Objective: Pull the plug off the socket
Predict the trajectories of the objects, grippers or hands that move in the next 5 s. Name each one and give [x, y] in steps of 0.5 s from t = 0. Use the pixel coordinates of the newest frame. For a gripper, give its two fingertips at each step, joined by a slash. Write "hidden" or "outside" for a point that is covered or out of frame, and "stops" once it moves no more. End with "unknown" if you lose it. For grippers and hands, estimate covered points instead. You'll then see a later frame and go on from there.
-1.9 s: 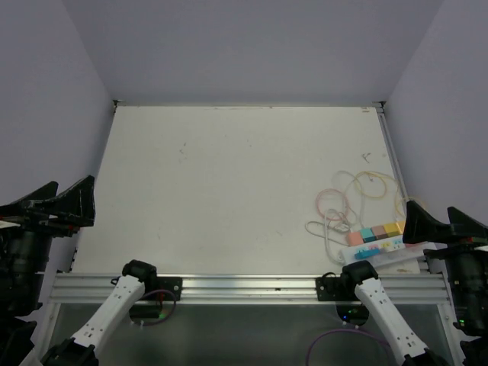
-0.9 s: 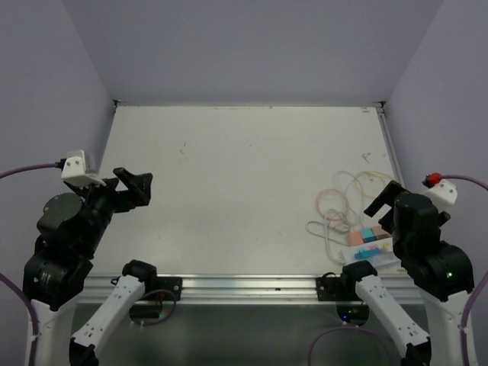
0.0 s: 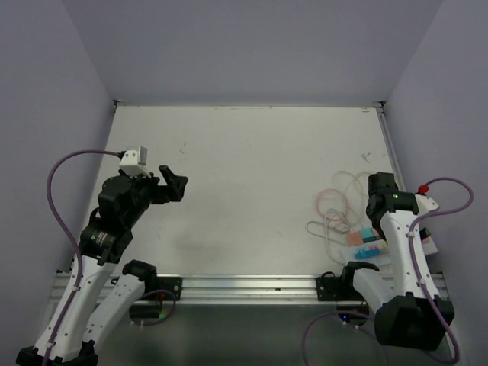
white power strip: [387, 249] [387, 249] [387, 249] [387, 249] [387, 249] [387, 249] [383, 241] [342, 210] [298, 197] [293, 199] [291, 199]
brown plug: [379, 232] hidden hidden hidden hidden hidden [375, 225] [324, 200] [277, 198] [271, 202] [270, 203]
salmon pink plug: [355, 239] [355, 239] [355, 239] [355, 239] [355, 239] [355, 239] [353, 237] [318, 222] [285, 222] [282, 224] [281, 225]
teal plug: [368, 235] [368, 235] [368, 235] [368, 235] [368, 235] [368, 235] [365, 231] [321, 210] [281, 209] [276, 213] [275, 213]
yellow plug: hidden hidden hidden hidden hidden hidden hidden [329, 191] [276, 187] [269, 190] [268, 191]
robot's left gripper: [160, 178]/[186, 177] [162, 182]/[188, 182] [164, 184]/[190, 184] [167, 184]/[192, 184] [168, 184]/[193, 184] [168, 184]/[193, 184] [168, 184]/[193, 184] [168, 184]/[193, 185] [168, 185]/[193, 185] [175, 191]/[198, 189] [192, 191]/[213, 188]
robot's right gripper: [384, 226]/[403, 250] [380, 236]/[392, 262] [379, 236]/[388, 262] [379, 236]/[387, 263] [381, 240]/[389, 266] [378, 240]/[386, 265] [374, 235]/[385, 257] [331, 205]/[351, 217] [283, 201]/[305, 200] [277, 197]/[302, 193] [281, 198]/[305, 193]

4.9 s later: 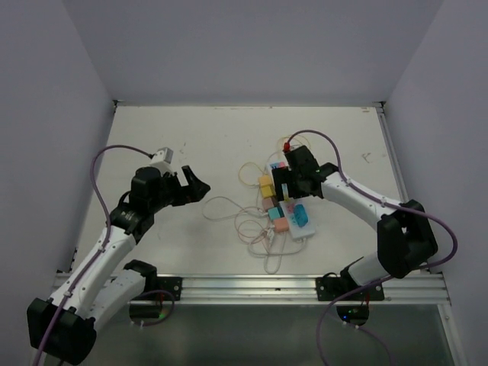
robot's left gripper: [188, 191]/[209, 187] [228, 202]/[248, 200] [234, 201]/[254, 198] [234, 200]/[254, 197] [233, 200]/[254, 197] [233, 200]/[254, 197] [242, 202]/[262, 196] [251, 201]/[268, 195] [257, 203]/[273, 199] stops
robot's right gripper: [279, 197]/[304, 192] [287, 189]/[314, 185] [300, 220]/[326, 217] [292, 234]/[317, 228] [290, 235]/[315, 229] [290, 235]/[312, 229] stops

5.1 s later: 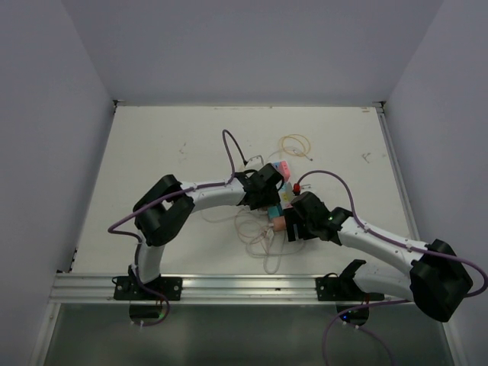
white power strip: [291, 199] [292, 199] [293, 196] [291, 192] [288, 188] [287, 188] [287, 188] [287, 188] [288, 188] [285, 182] [285, 179]
brown plug: hidden [257, 204] [227, 199] [216, 194] [205, 188] hidden hidden hidden hidden hidden hidden
salmon pink plug: [280, 223] [280, 223] [280, 220] [277, 216] [274, 213] [274, 212] [274, 212] [274, 212] [274, 211] [272, 204] [271, 201]
teal plug: [274, 212] [276, 211] [276, 208] [274, 205] [271, 201] [271, 201] [271, 201] [271, 201] [271, 200] [269, 191] [268, 189]
yellow plug: hidden hidden [271, 187] [269, 183] [267, 180] [267, 179] [267, 179] [267, 179] [268, 179] [266, 171] [267, 168]
robot's left gripper: [262, 204]/[276, 200] [255, 204]/[267, 201] [209, 197]/[220, 193] [192, 192]/[208, 186] [200, 189]/[223, 179] [209, 192]/[232, 182] [221, 194]/[244, 187] [230, 204]/[251, 196] [236, 209]/[257, 201] [248, 209]/[269, 200] [259, 206]/[275, 199]
robot's right gripper: [290, 234]/[311, 229] [290, 233]/[312, 229] [289, 231]/[312, 229] [285, 227]/[307, 225] [282, 222]/[304, 221] [279, 223]/[304, 221] [280, 225]/[306, 222] [281, 225]/[303, 223] [282, 225]/[303, 224] [278, 217]/[297, 218] [277, 214]/[296, 217]

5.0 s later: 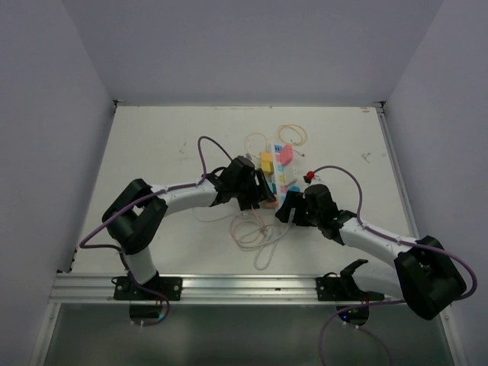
salmon pink plug: [271, 201] [271, 201] [267, 201] [263, 202] [254, 202] [217, 194] [181, 187] [181, 180] [182, 181] [182, 181] hidden
robot's left gripper: [259, 206]/[275, 199] [265, 204]/[273, 200] [265, 205]/[272, 200] [261, 205]/[267, 200] [255, 206]/[260, 201] [213, 197]/[219, 192] [175, 192]/[181, 186] [174, 185]/[184, 176] [159, 184]/[175, 168] [190, 178]/[207, 163] [233, 191]/[251, 178]

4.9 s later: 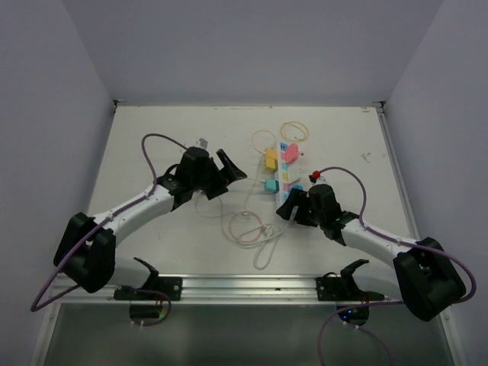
teal plug: [271, 186] [271, 186] [271, 186] [272, 186] [272, 185] [270, 185] [253, 170] [217, 157] [197, 165] stops
robot's left gripper: [227, 189]/[245, 175] [252, 191]/[268, 179] [257, 190]/[272, 180] [265, 189]/[276, 182] [269, 185]/[275, 182] [266, 186]/[271, 182] [258, 178]/[263, 174] [207, 155]/[211, 150] [193, 167]/[197, 162] [189, 170]/[202, 155] [181, 165]/[196, 148]

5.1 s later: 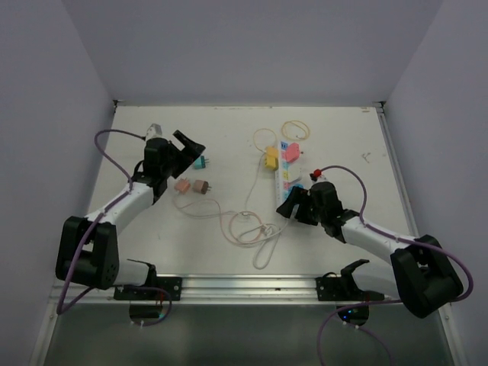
white power strip: [287, 175] [284, 173] [281, 172] [281, 172] [280, 172] [278, 172] [274, 173] [281, 169] stops
yellow plug: [271, 162] [267, 162] [264, 162] [263, 162] [262, 163] [260, 163] [254, 165] [250, 158] [225, 148] [172, 161] [167, 162]
robot's left gripper: [188, 163]/[204, 148] [238, 169]/[257, 158] [252, 171]/[267, 162] [256, 168]/[267, 160] [260, 164]/[265, 160] [257, 165]/[262, 161] [250, 169]/[254, 164] [249, 161]/[253, 156] [220, 147]/[224, 142] [166, 162]/[170, 157] [164, 164]/[167, 159]
robot's right gripper: [278, 211]/[295, 215] [276, 211]/[293, 214] [274, 210]/[290, 213] [273, 210]/[290, 213] [273, 209]/[290, 213] [273, 209]/[289, 213] [270, 211]/[285, 214] [274, 206]/[290, 212] stops

